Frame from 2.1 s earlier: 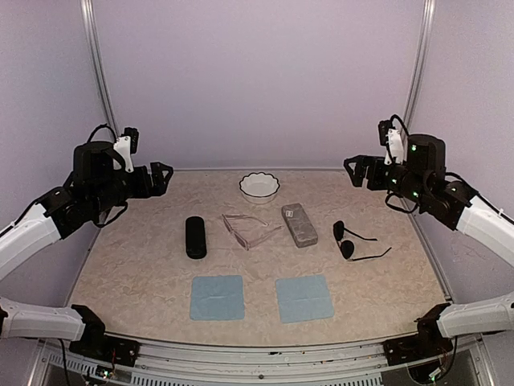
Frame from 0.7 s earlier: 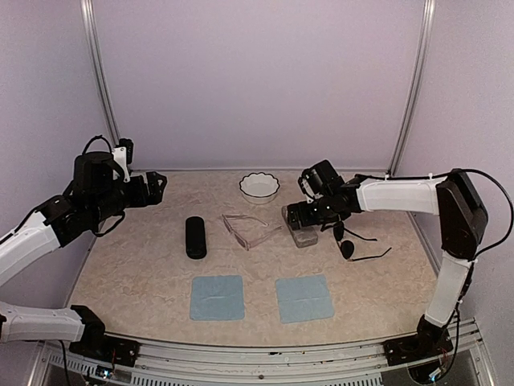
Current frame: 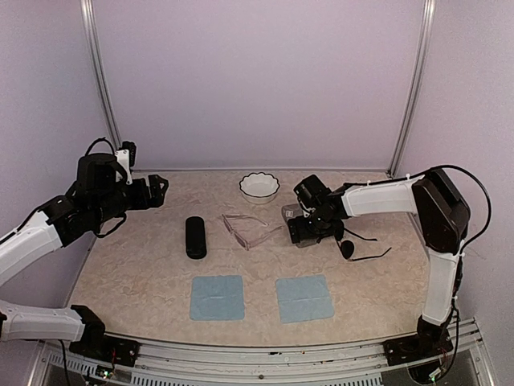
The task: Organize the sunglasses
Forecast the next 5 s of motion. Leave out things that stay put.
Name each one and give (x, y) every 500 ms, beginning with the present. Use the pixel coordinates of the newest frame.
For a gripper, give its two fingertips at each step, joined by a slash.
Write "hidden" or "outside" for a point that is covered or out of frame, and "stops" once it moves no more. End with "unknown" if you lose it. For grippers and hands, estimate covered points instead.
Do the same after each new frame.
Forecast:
grey glasses case with green lining: (300, 224) (300, 224) (301, 208) (284, 192) (266, 208) (265, 211) (267, 215) (266, 220) (262, 233) (261, 240) (262, 239)
robot's left gripper: (136, 186)/(167, 183) (137, 187)/(168, 185) (148, 184)/(179, 180) (196, 172)/(220, 164) (227, 187)/(244, 180) (238, 211)/(250, 207) (242, 212)/(248, 210) (240, 217)/(246, 217) (237, 225)/(240, 229) (235, 227)/(235, 232) (235, 226)/(235, 230)
robot's right gripper: (292, 237)/(319, 232) (295, 236)/(315, 232) (301, 224)/(321, 217) (293, 216)/(307, 198) (283, 232)/(291, 206) (283, 233)/(289, 205) (286, 236)/(291, 208) (291, 237)/(301, 196) (291, 224)/(290, 195) (287, 242)/(282, 229) (287, 240)/(284, 234)

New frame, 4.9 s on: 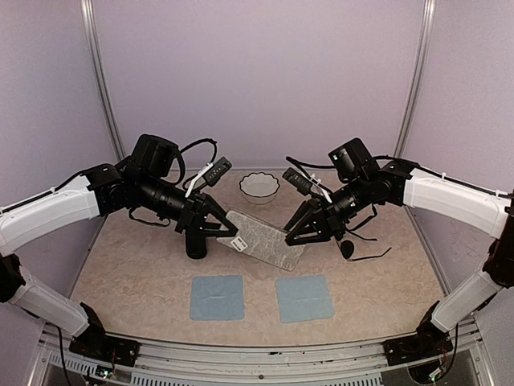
grey glasses case with green lining: (261, 240) (267, 226) (258, 203) (247, 191) (241, 188) (239, 188) (238, 191) (238, 195) (244, 213) (252, 222) (255, 223)
robot's left gripper: (235, 226)/(235, 231) (216, 194)/(225, 203) (208, 202)/(223, 190) (223, 194)/(233, 175) (226, 191)/(236, 172) (232, 192)/(240, 177) (233, 194)/(239, 182) (232, 198)/(238, 189) (239, 214)/(240, 210) (249, 222)/(249, 219) (252, 221)/(251, 219)
robot's right gripper: (287, 241)/(284, 235) (293, 229)/(293, 221) (273, 213)/(282, 204) (256, 203)/(267, 195) (248, 202)/(259, 194) (247, 203)/(259, 195) (248, 204)/(260, 196) (245, 203)/(271, 184) (280, 185)/(293, 174) (266, 215)/(269, 211) (258, 223)/(263, 220)

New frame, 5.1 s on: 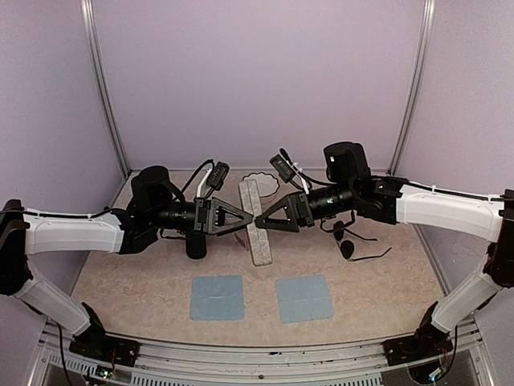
grey glasses case with green lining: (255, 223) (255, 224) (259, 225) (266, 226) (269, 227) (270, 227) (272, 225) (284, 217) (296, 219) (302, 233) (293, 241)
robot's left gripper: (252, 222)/(251, 219) (251, 225)/(252, 221) (250, 226)/(252, 221) (253, 228)/(253, 224) (256, 226)/(252, 225) (256, 226)/(251, 224) (258, 223)/(255, 222) (244, 210)/(252, 207) (175, 182)/(192, 171) (160, 188)/(179, 175) (160, 191)/(179, 179)
robot's right gripper: (256, 224)/(262, 220) (258, 225)/(268, 218) (265, 223)/(278, 217) (280, 221)/(296, 216) (281, 209)/(294, 204) (276, 213)/(283, 212) (279, 211)/(281, 211) (288, 199)/(291, 198) (307, 194)/(309, 189) (297, 214)/(298, 210) (286, 227)/(286, 223)

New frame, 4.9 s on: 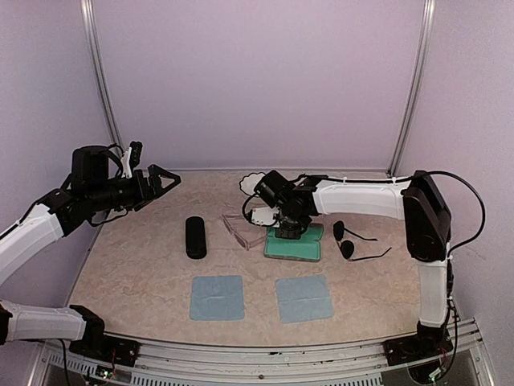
robot's right gripper: (286, 226)/(287, 222) (283, 228)/(283, 222) (280, 231)/(281, 219) (285, 209)/(293, 190) (311, 254)/(325, 245) (322, 277)/(336, 276) (321, 291)/(334, 290) (322, 293)/(332, 292) (324, 292)/(328, 291) (326, 291)/(327, 291) (338, 285)/(339, 285)

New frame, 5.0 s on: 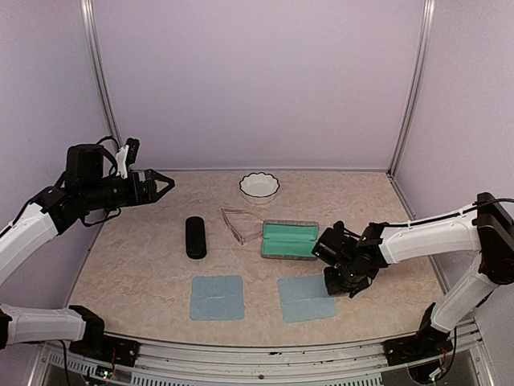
light blue cleaning cloth: (307, 298) (307, 298) (307, 298) (307, 298) (308, 298) (318, 296) (320, 295) (316, 295) (313, 296) stops
robot's right gripper: (338, 286)/(338, 286) (327, 283)/(337, 282) (324, 289)/(334, 288) (324, 291)/(332, 290) (325, 291)/(326, 290) (338, 287)/(339, 287) (337, 284)/(338, 284) (316, 287)/(316, 287) (307, 289)/(308, 289) (305, 291)/(305, 291) (302, 293)/(303, 292)

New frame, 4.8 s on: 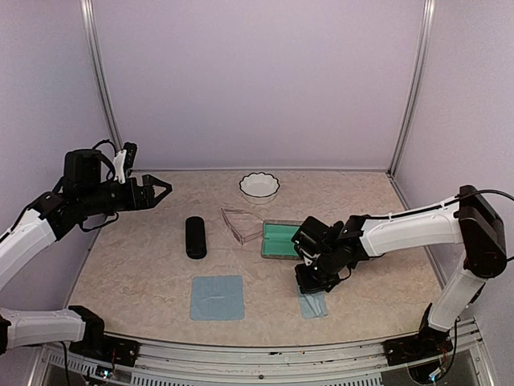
light blue cleaning cloth: (312, 296) (311, 297) (311, 297) (311, 297) (311, 297) (311, 297) (319, 300) (327, 303) (330, 303) stops
robot's left gripper: (148, 191)/(170, 188) (148, 194)/(170, 190) (148, 194)/(170, 190) (151, 195)/(173, 191) (152, 195)/(174, 191) (154, 196)/(175, 191) (188, 211)/(210, 212) (248, 230)/(270, 235) (301, 252)/(320, 258) (318, 265)/(336, 272) (320, 278)/(335, 287)
robot's right gripper: (302, 290)/(303, 290) (298, 296)/(303, 295) (296, 301)/(302, 300) (316, 300)/(326, 298) (320, 309)/(329, 309) (323, 310)/(324, 310) (337, 311)/(337, 311) (347, 313)/(348, 313) stops

